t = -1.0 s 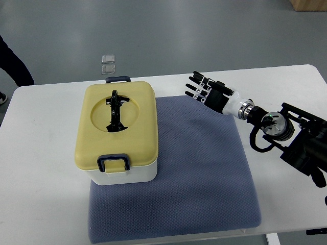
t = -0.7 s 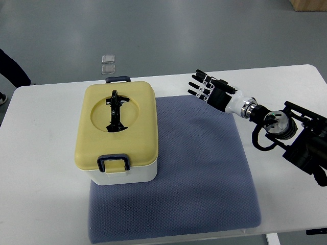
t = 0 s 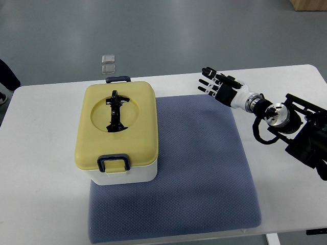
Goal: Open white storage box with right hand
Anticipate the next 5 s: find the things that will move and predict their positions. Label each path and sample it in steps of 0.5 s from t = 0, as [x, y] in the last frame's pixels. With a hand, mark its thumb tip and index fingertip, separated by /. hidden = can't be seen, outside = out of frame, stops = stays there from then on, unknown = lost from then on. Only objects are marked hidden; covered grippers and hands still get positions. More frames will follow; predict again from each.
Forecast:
yellow lid with black handle: [117, 124] [117, 124] [117, 124] [117, 124] [117, 124] [117, 124] [117, 124] [117, 124] [113, 121] [136, 80] [178, 94]
white and black robot hand: [202, 70]/[206, 68] [196, 65]/[204, 51] [176, 62]/[175, 27] [142, 87]/[106, 51] [123, 110]/[70, 98] [124, 113]/[76, 109] [125, 111]/[90, 109] [123, 108]/[109, 112] [118, 100]/[105, 103] [148, 51]/[135, 51] [187, 71]/[175, 72]

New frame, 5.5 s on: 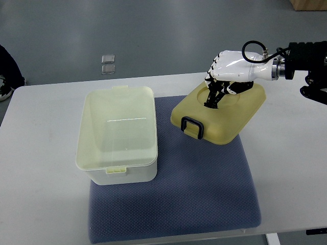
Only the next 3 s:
yellow lid with black handle: [219, 109] [214, 119] [208, 128] [206, 132] stops
white and black robot hand: [226, 91]/[215, 93] [224, 101]/[200, 95] [221, 111]/[184, 98] [213, 109]/[175, 86] [200, 81]/[178, 45] [194, 56]/[194, 32] [196, 56]/[200, 50]

